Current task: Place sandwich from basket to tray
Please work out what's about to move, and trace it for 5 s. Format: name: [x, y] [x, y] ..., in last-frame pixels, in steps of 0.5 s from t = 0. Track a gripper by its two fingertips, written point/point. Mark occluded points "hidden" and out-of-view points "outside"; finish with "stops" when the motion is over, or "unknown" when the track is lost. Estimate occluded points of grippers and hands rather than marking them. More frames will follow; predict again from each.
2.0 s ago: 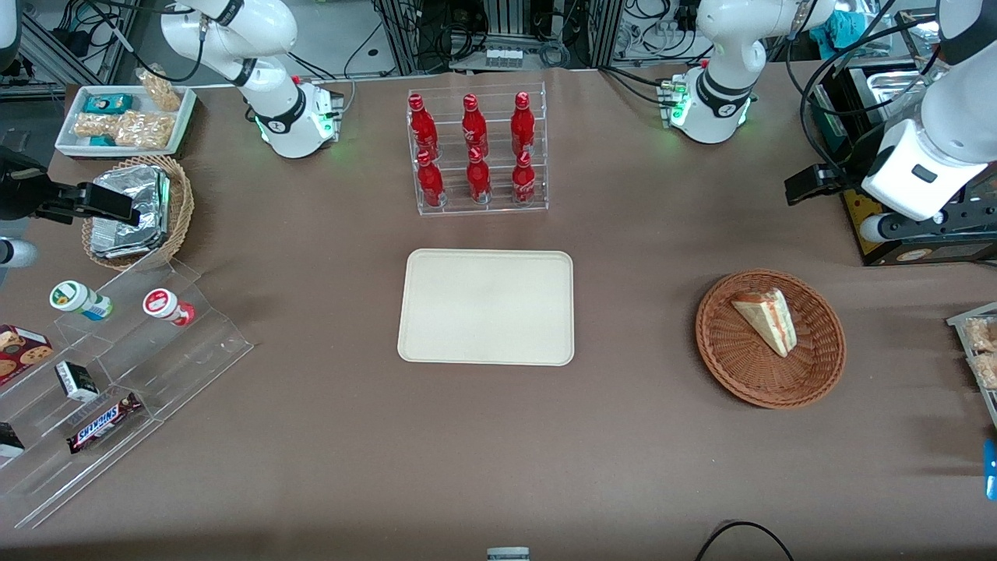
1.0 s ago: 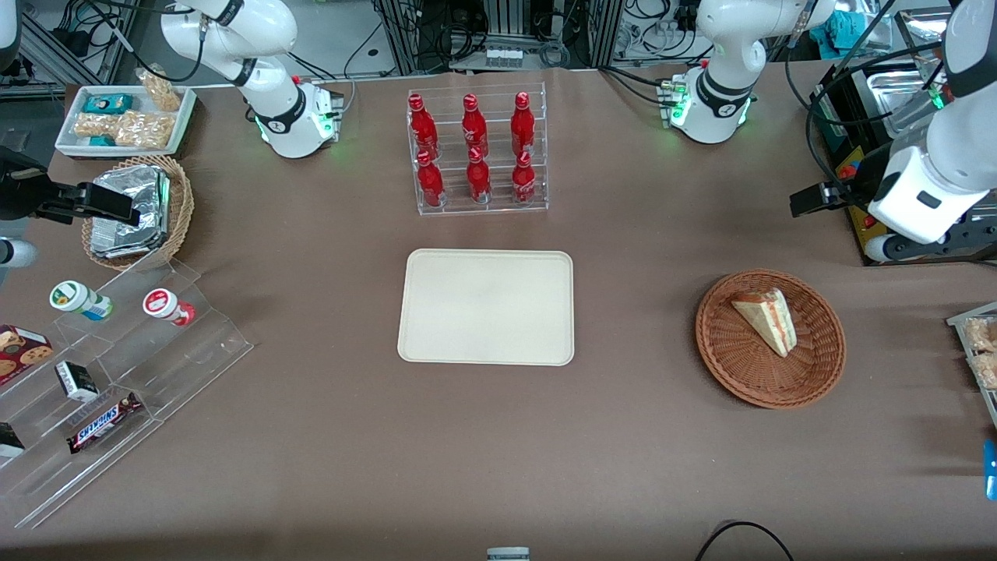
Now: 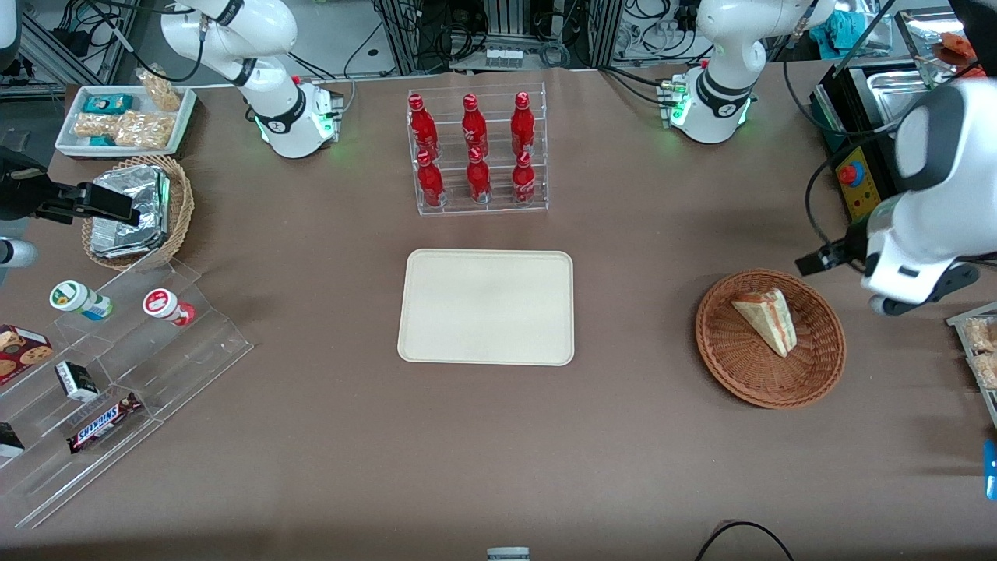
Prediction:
triangular sandwich: [768, 319] [768, 319] [768, 319] [768, 319] [768, 319] [768, 319] hidden hidden hidden [514, 293] [514, 299]
gripper: [802, 265]/[852, 242] [786, 300]/[827, 278] [766, 304]/[805, 283] [755, 307]/[794, 287] [744, 310]/[778, 292] [753, 306]/[768, 299] [734, 297]/[743, 295] [616, 275]/[624, 273] [531, 270]/[540, 268] [500, 265]/[509, 263] [499, 274]/[509, 271]

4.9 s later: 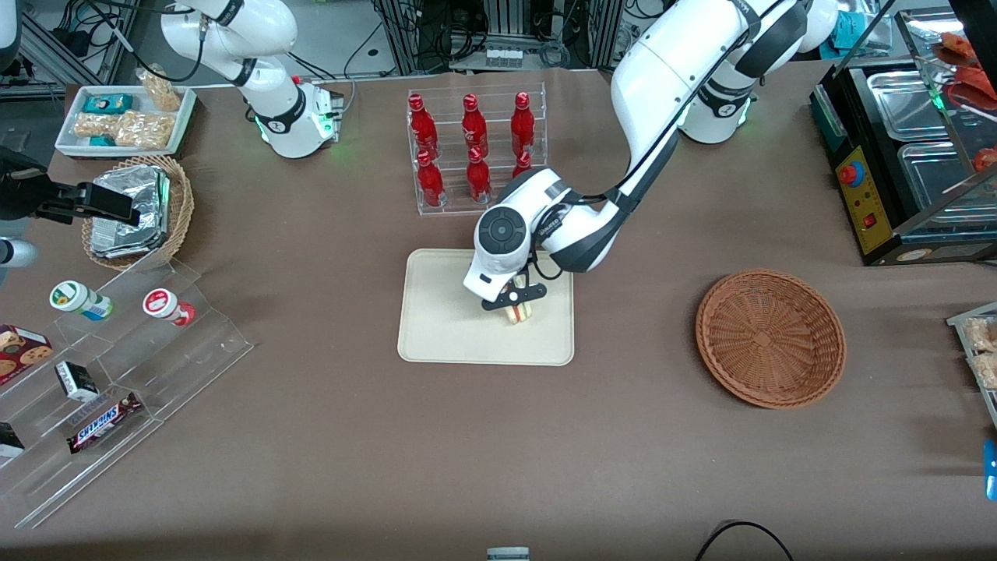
triangular sandwich: [513, 298] [518, 304] [523, 310] [518, 308] [509, 305] [499, 303] stops
gripper: [499, 271]/[509, 268] [507, 286]/[517, 283] [507, 283]/[516, 281] [511, 279]/[522, 279] [507, 279]/[518, 281] [504, 281]/[514, 283] [494, 280]/[505, 282] [481, 279]/[515, 285] [477, 281]/[517, 287] [524, 271]/[570, 273] [644, 270]/[699, 266]

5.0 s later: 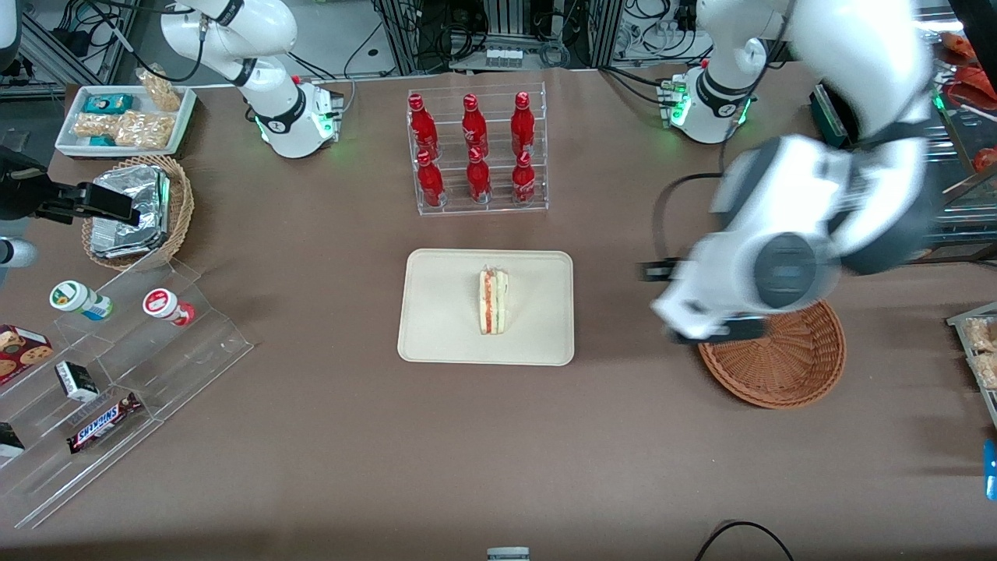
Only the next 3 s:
gripper: [653, 270]/[708, 265] [756, 236]/[816, 221] [765, 208]/[827, 197] [782, 210]/[846, 198] [787, 199]/[850, 182] [793, 199]/[856, 184] [794, 200]/[856, 187]

